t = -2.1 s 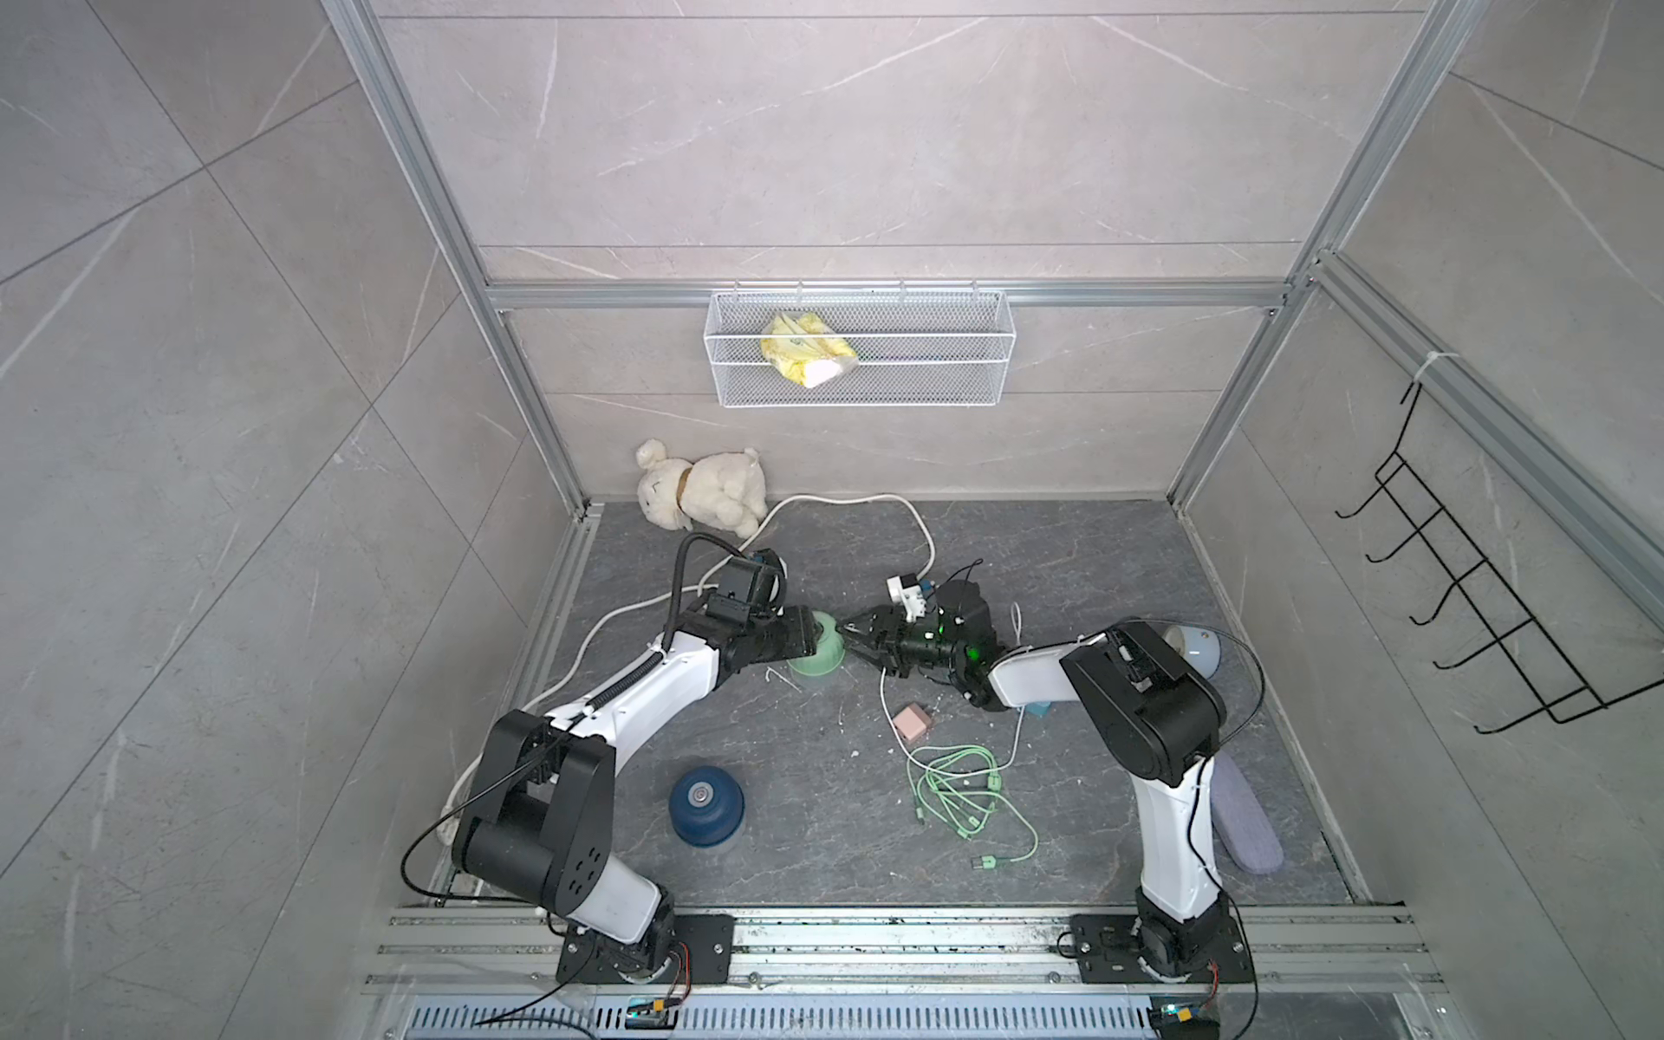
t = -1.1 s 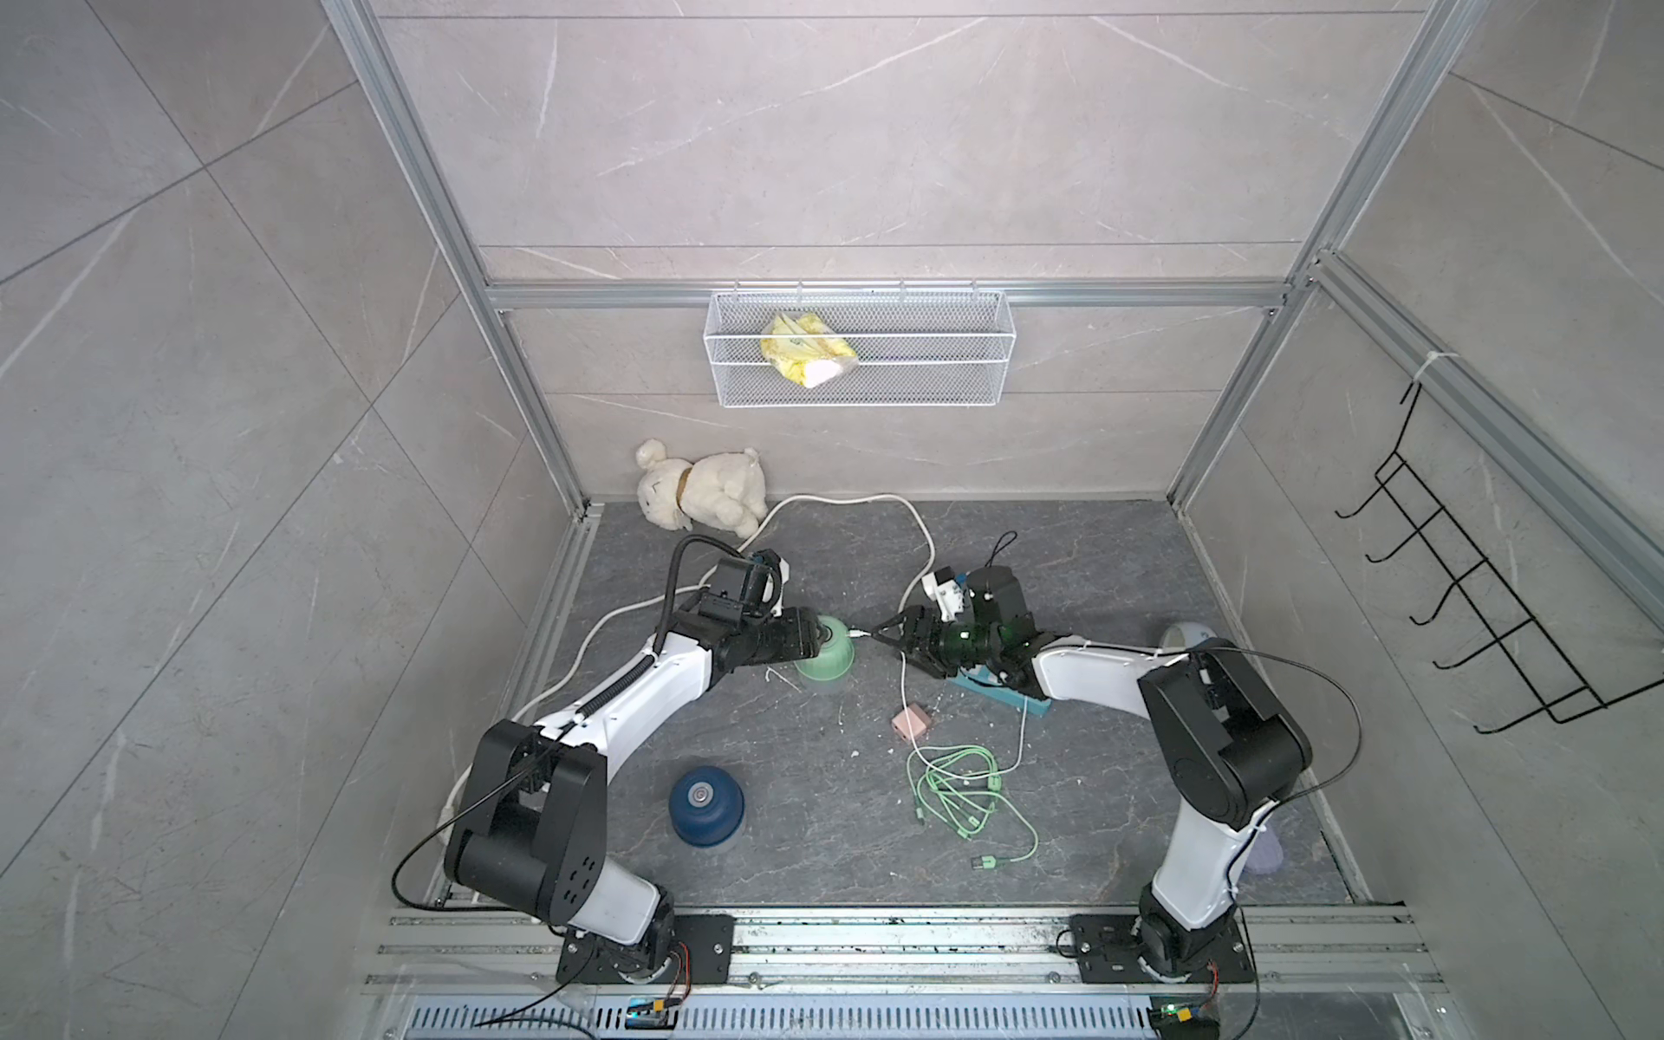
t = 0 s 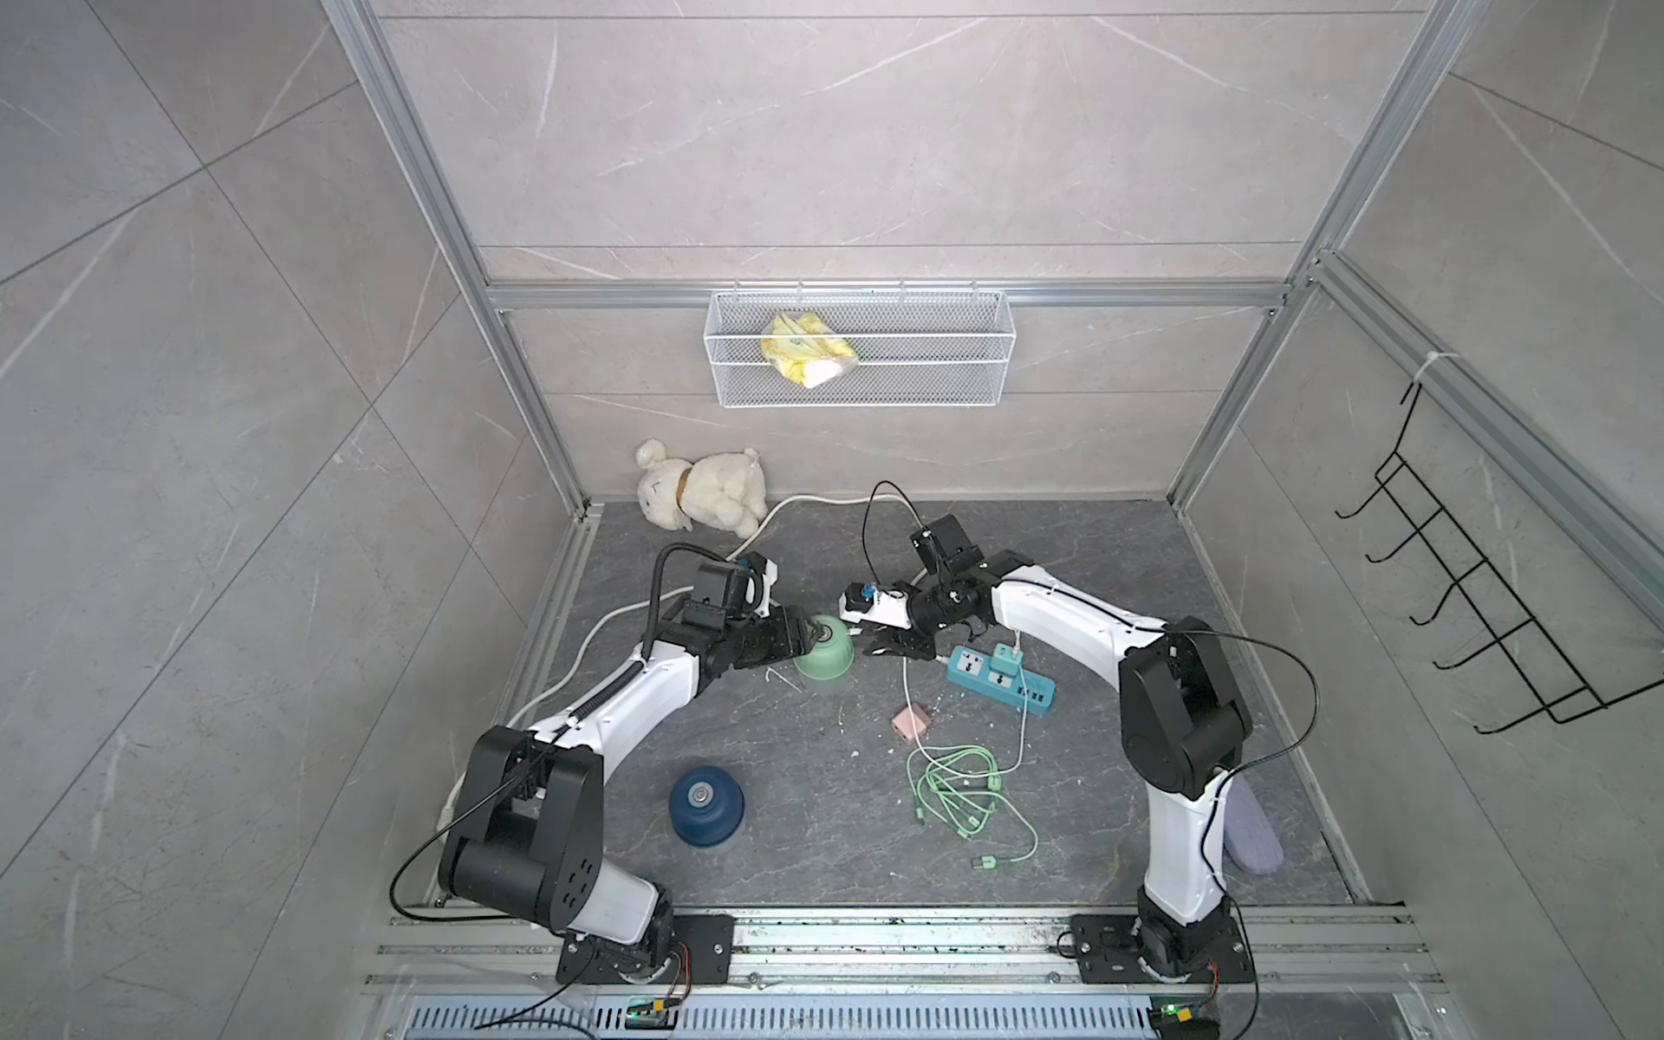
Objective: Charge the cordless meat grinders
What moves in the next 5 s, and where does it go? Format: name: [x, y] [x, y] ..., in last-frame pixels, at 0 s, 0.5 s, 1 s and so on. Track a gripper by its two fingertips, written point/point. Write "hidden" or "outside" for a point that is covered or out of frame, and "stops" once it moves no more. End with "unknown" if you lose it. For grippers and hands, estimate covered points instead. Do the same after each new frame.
robot's left gripper: [790, 640]/[822, 631] [791, 640]/[822, 633] [795, 641]/[822, 634] [796, 637]/[822, 632] [797, 639]/[822, 634] [800, 634]/[824, 630] [802, 632]/[826, 629] [803, 624]/[827, 621] [802, 623]/[826, 619] [806, 627]/[835, 625] [776, 598]/[823, 595]
robot's right gripper: [865, 653]/[864, 635] [864, 652]/[863, 634] [867, 634]/[866, 617] [862, 638]/[861, 627] [862, 636]/[862, 632] [862, 635]/[862, 633] [863, 636]/[863, 635] [859, 634]/[859, 632] [859, 635]/[859, 630] [849, 648]/[849, 621] [887, 617]/[898, 592]

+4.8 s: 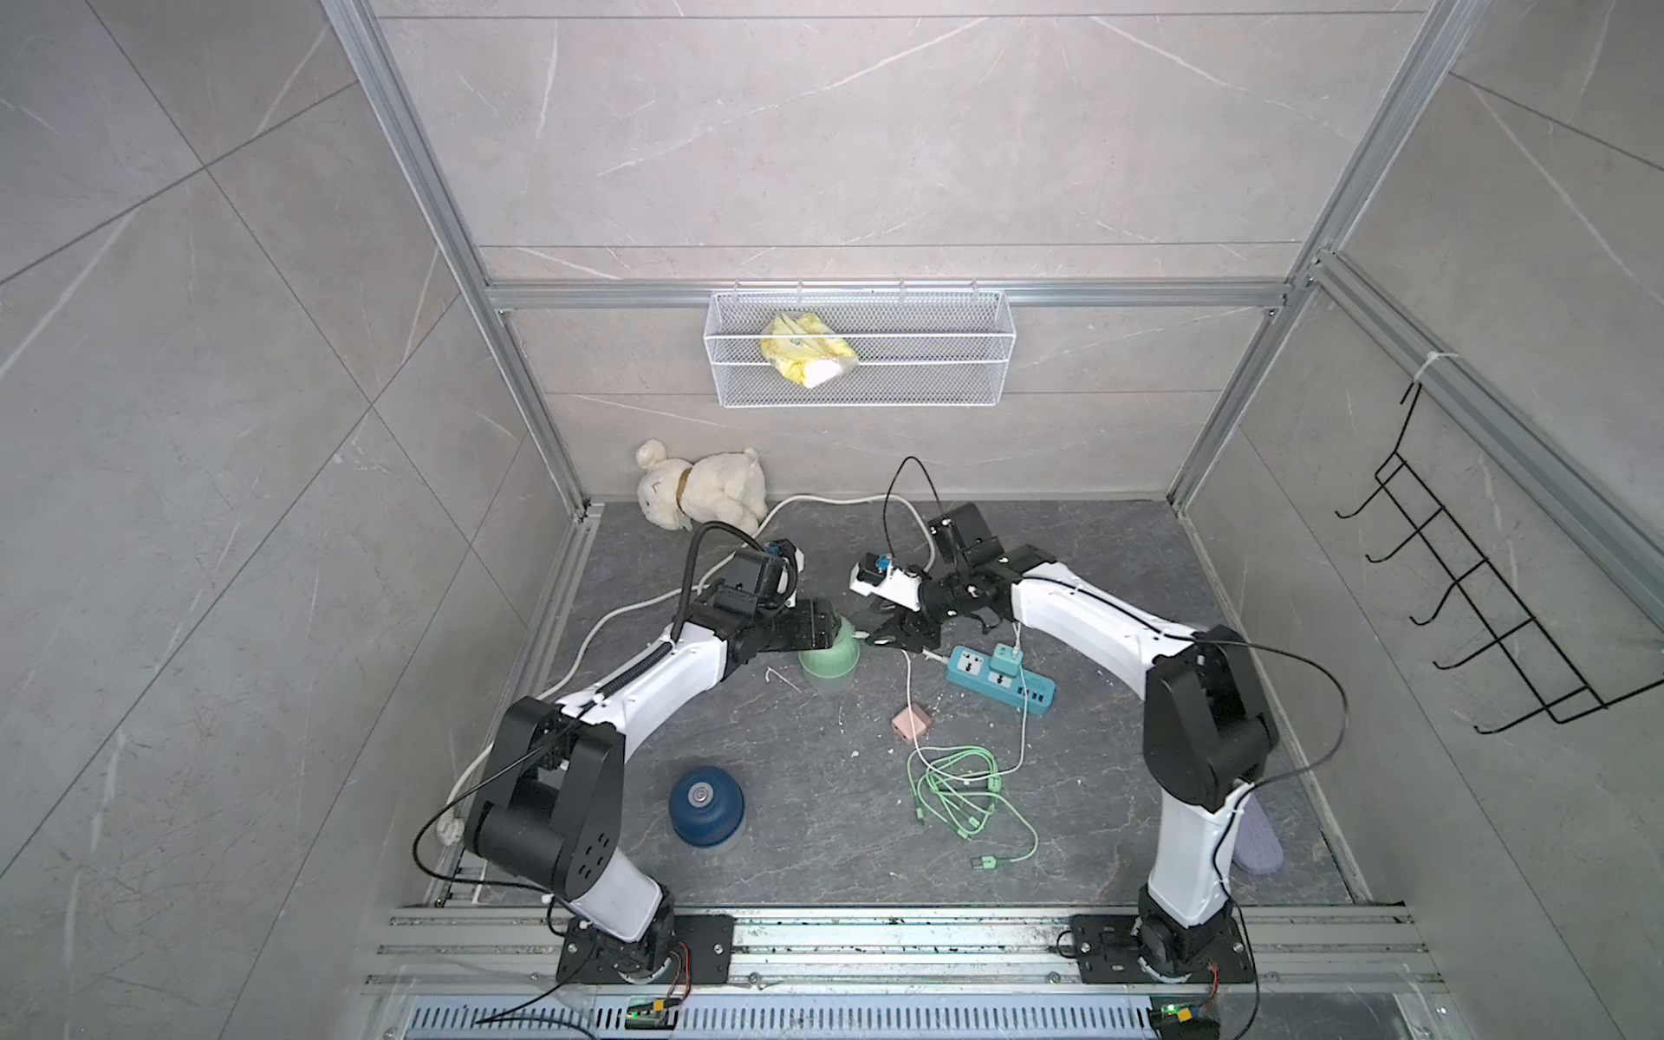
robot's left gripper: [797, 626]/[839, 623] [772, 602]/[817, 598] [873, 662]/[911, 681] [859, 730]/[900, 741] [864, 729]/[903, 753] [887, 715]/[924, 742] [868, 717]/[905, 747] [875, 715]/[910, 746] [892, 709]/[924, 737] [897, 713]/[916, 731] [848, 744]/[873, 758]
robot's right gripper: [867, 641]/[870, 612] [919, 634]/[937, 624] [1007, 701]/[1037, 699] [1043, 705]/[1077, 710] stops

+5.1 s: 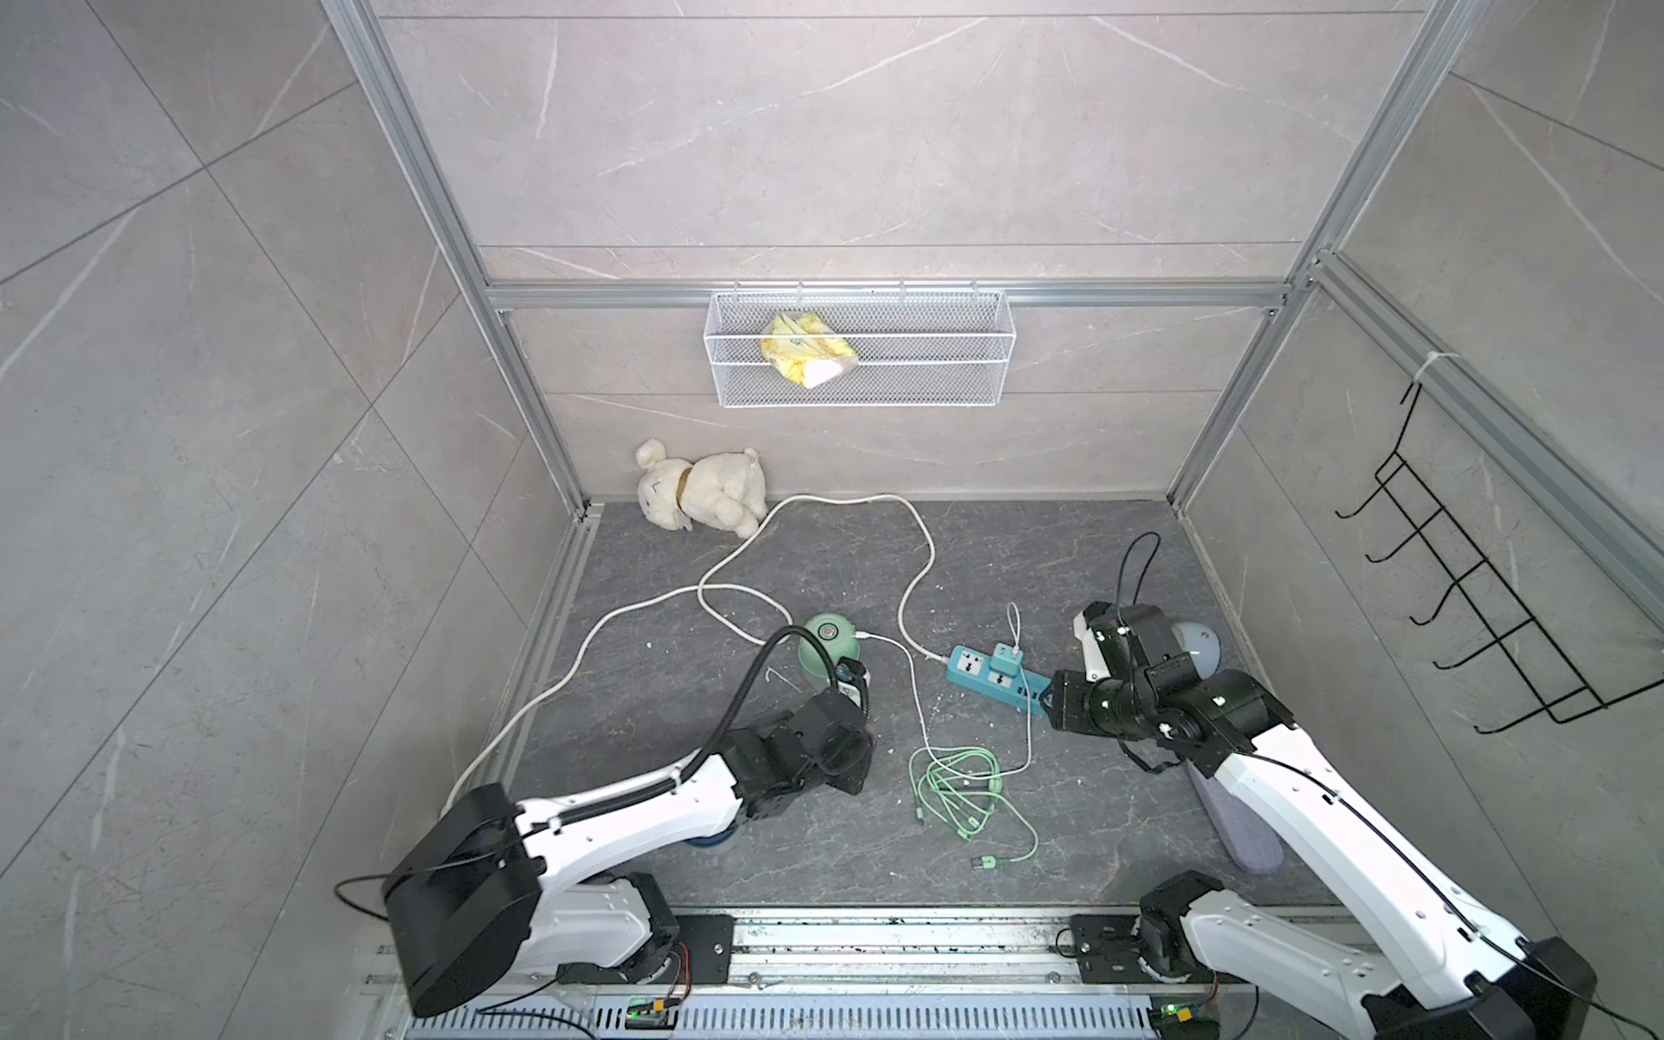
pink charger adapter: hidden [881, 681] [875, 681] [873, 680] [881, 664] [912, 620] [926, 626] [938, 636] [955, 641] [973, 645] [975, 647]
robot's left gripper: [845, 735]/[871, 745] [869, 691]/[887, 672] [863, 695]/[872, 669] [862, 695]/[870, 668] [853, 696]/[865, 655] [738, 666]/[781, 627] [710, 667]/[766, 640] stops
robot's right gripper: [1042, 699]/[1073, 703] [932, 701]/[954, 688] [862, 701]/[883, 683] [853, 694]/[870, 686] [856, 685]/[868, 681] [920, 624]/[933, 615] [930, 634]/[936, 619] [953, 644]/[956, 629] [970, 639]/[974, 625] [980, 647]/[984, 634] [979, 648]/[983, 635]

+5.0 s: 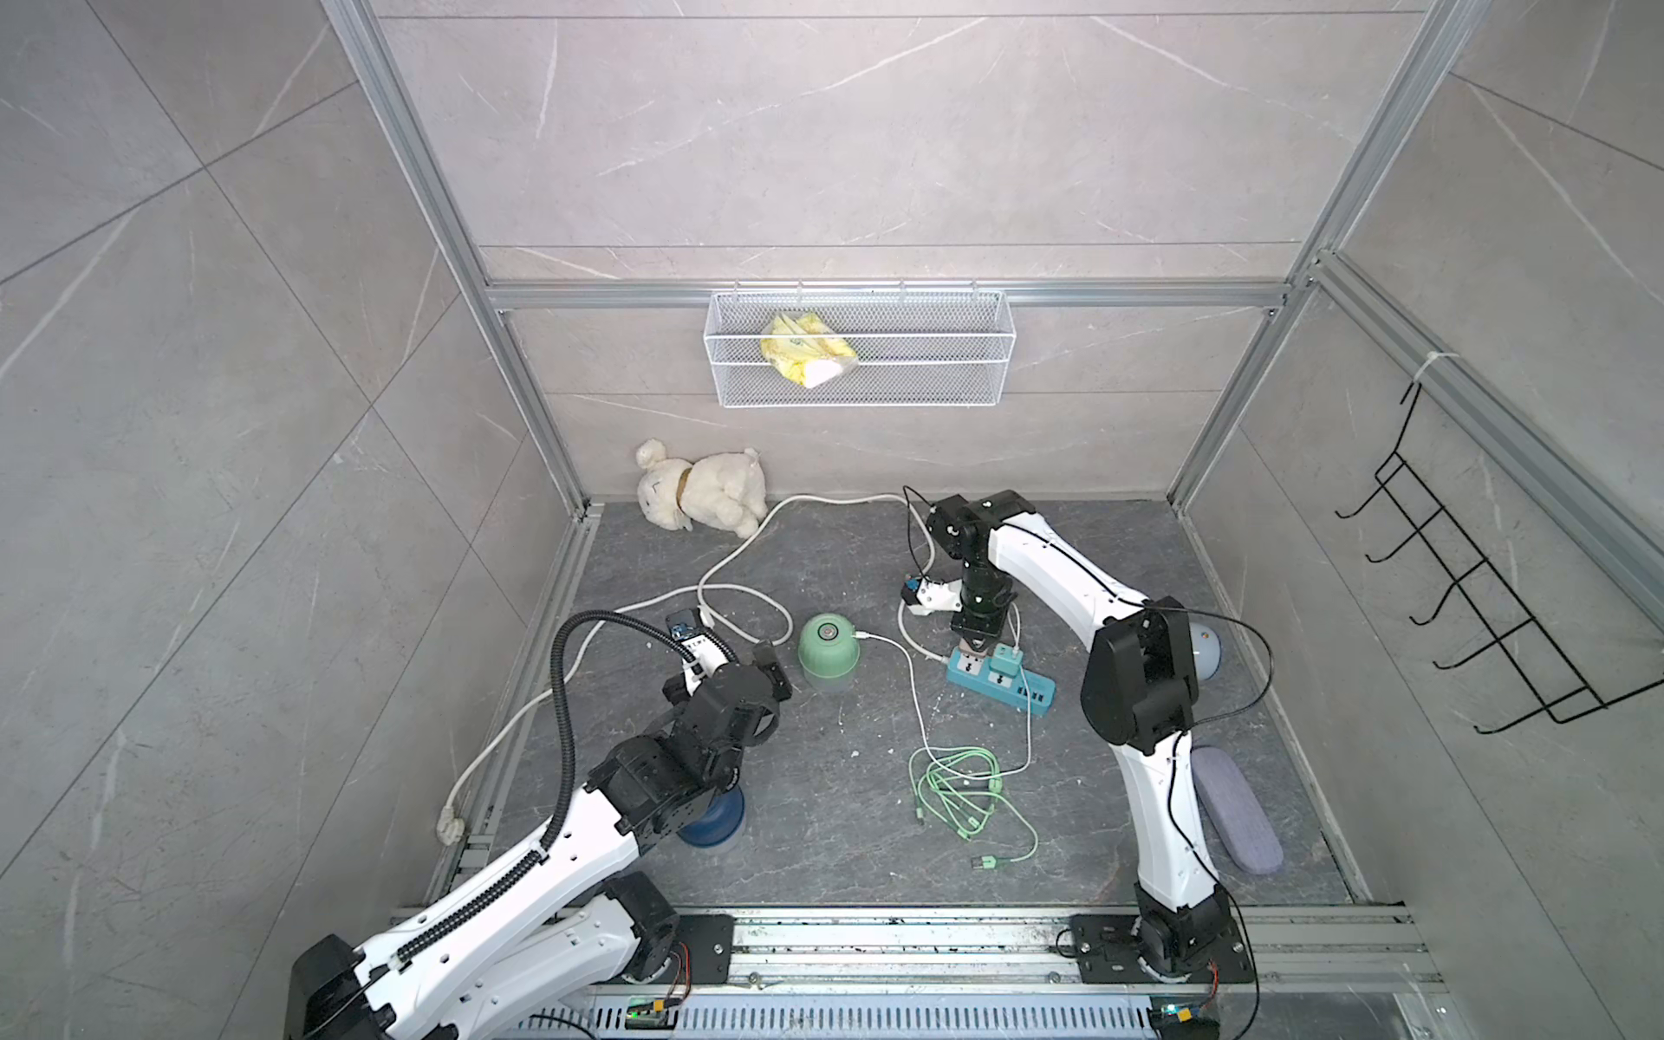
robot's left gripper: [706, 663]/[767, 641] [706, 664]/[767, 641] [706, 663]/[767, 641] [706, 663]/[766, 641] [704, 662]/[765, 640] [703, 662]/[763, 639] [702, 662]/[763, 639] [700, 661]/[763, 639] [717, 620]/[789, 618] [770, 629]/[836, 632] [778, 630]/[842, 630]
robot's right gripper: [979, 648]/[983, 635] [979, 649]/[983, 636] [980, 650]/[984, 637] [981, 650]/[985, 637] [979, 654]/[983, 642] [978, 657]/[983, 644] [974, 659]/[981, 639] [949, 643]/[965, 591] [974, 626]/[1022, 587] [985, 706]/[1028, 695] [984, 809]/[1027, 798]

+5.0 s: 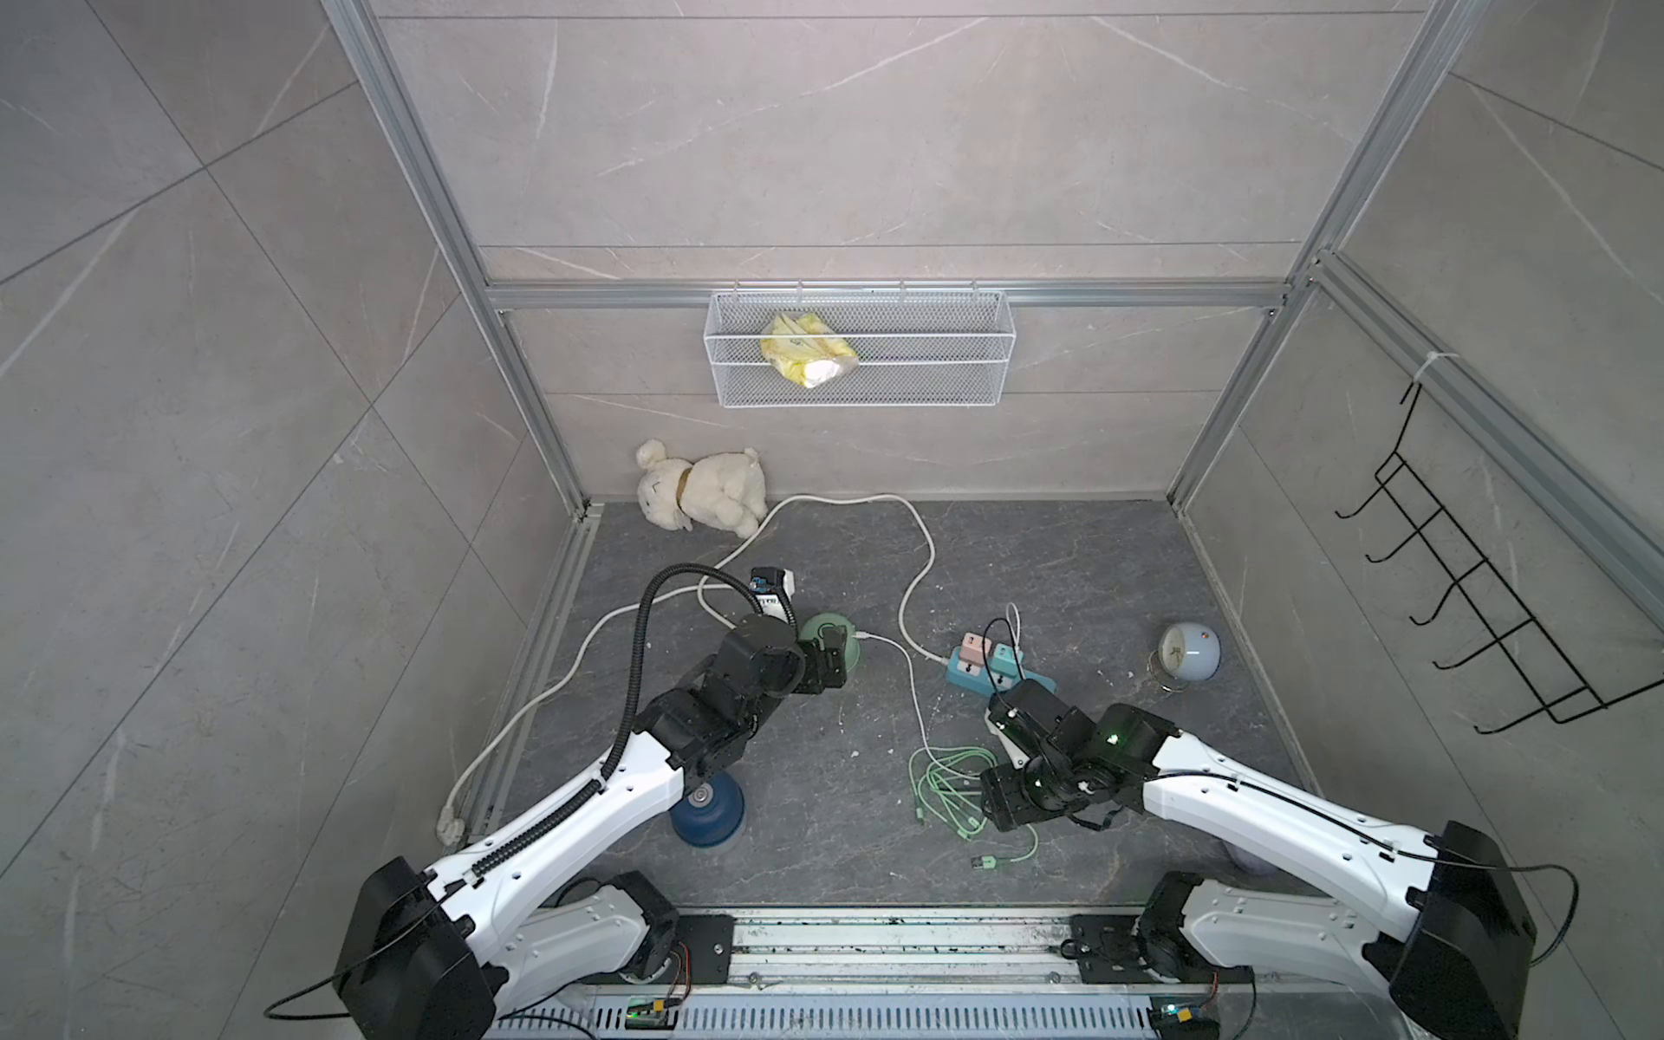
green charging cable: [965, 793] [965, 793] [927, 771] [889, 748] [884, 753] [888, 758] [892, 734] [884, 698] [886, 720] stops
robot's left gripper: [778, 630]/[842, 630] [780, 627]/[844, 626] [784, 621]/[847, 625] [827, 624]/[880, 652] [859, 646]/[895, 713] [887, 691]/[896, 721] [887, 688]/[888, 690] [875, 674]/[876, 676] [882, 692]/[883, 693] stops
robot's right gripper: [984, 809]/[1027, 798] [989, 812]/[1013, 805] [977, 802]/[979, 802] [925, 747]/[926, 746] [910, 720]/[910, 719] [920, 718]/[921, 717] [908, 715]/[930, 683] [935, 733]/[971, 704] [933, 721]/[951, 687] [930, 703]/[939, 689] [921, 697]/[926, 690]

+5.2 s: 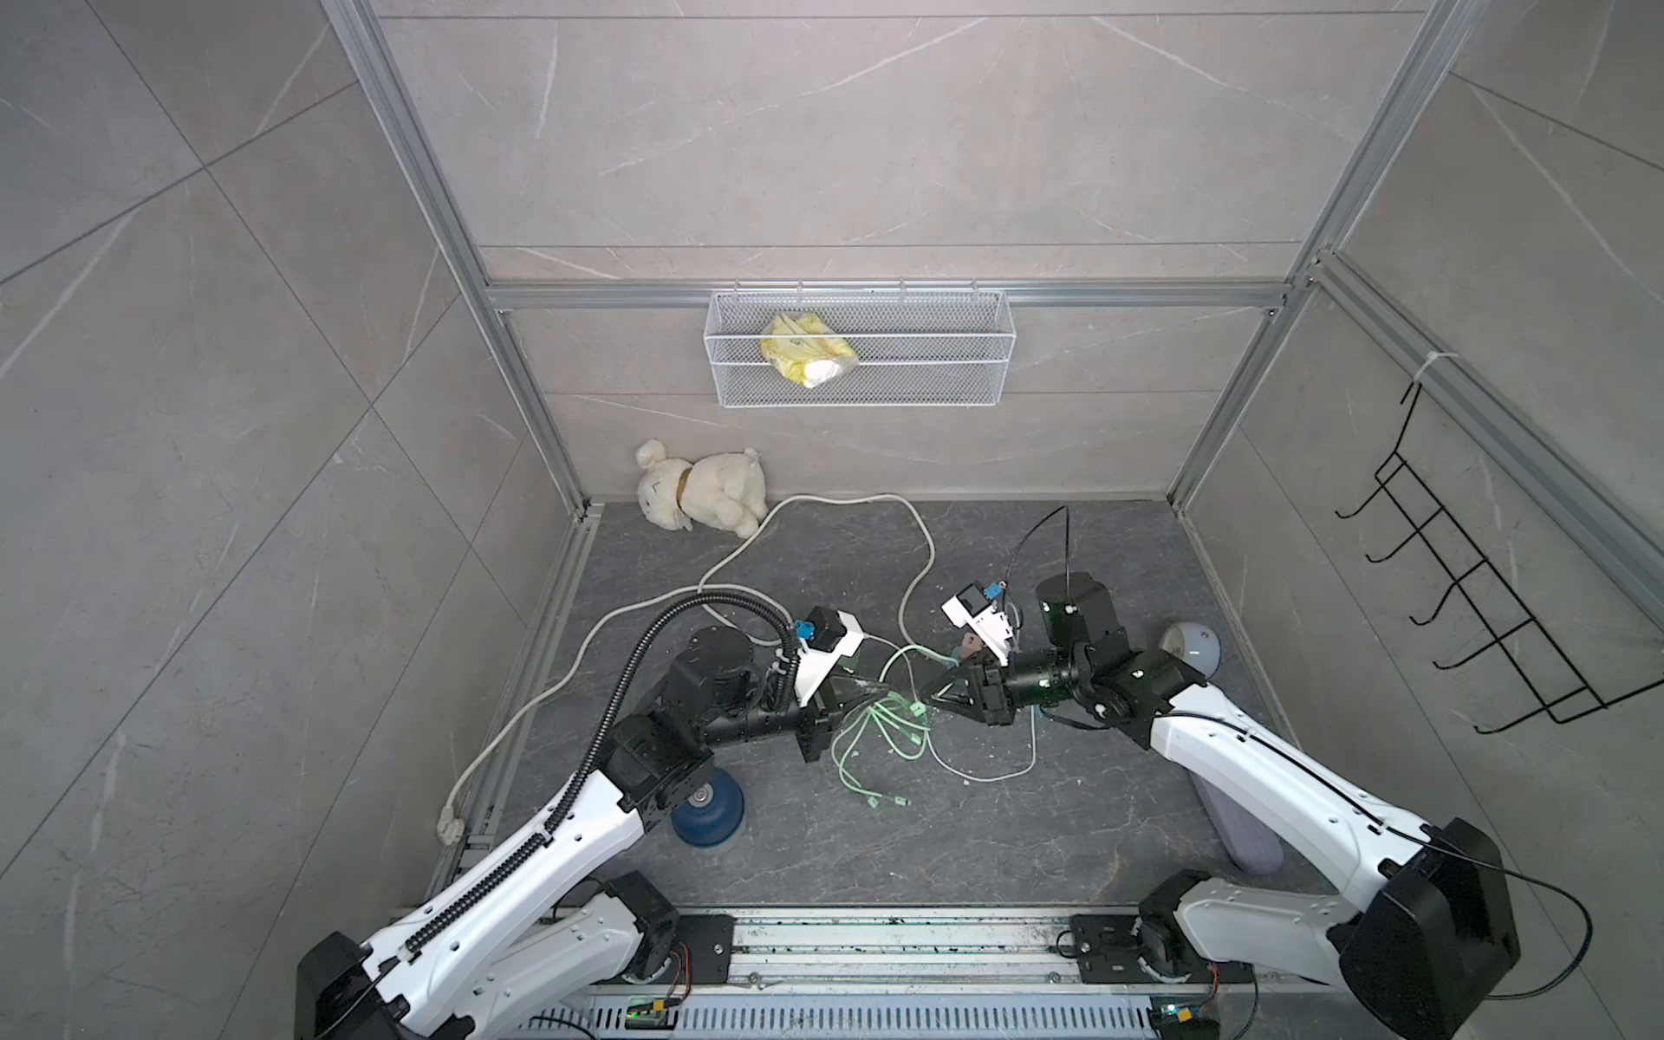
robot's left gripper: [886, 687]/[886, 689] [886, 686]/[887, 687] [875, 696]/[876, 697] [875, 706]/[876, 707] [882, 684]/[883, 685] [881, 671]/[882, 672] [881, 670]/[882, 671] [879, 669]/[881, 670] [874, 673]/[890, 682] [873, 670]/[892, 681] [857, 654]/[878, 664]
robot's right gripper: [921, 697]/[923, 693] [919, 700]/[921, 696] [931, 693]/[932, 692] [962, 654]/[965, 653] [973, 648]/[975, 648] [972, 628]/[974, 629] [969, 632]/[971, 633] [971, 634]/[973, 635] [997, 621]/[999, 622] [992, 620]/[994, 622] [979, 625]/[981, 626]

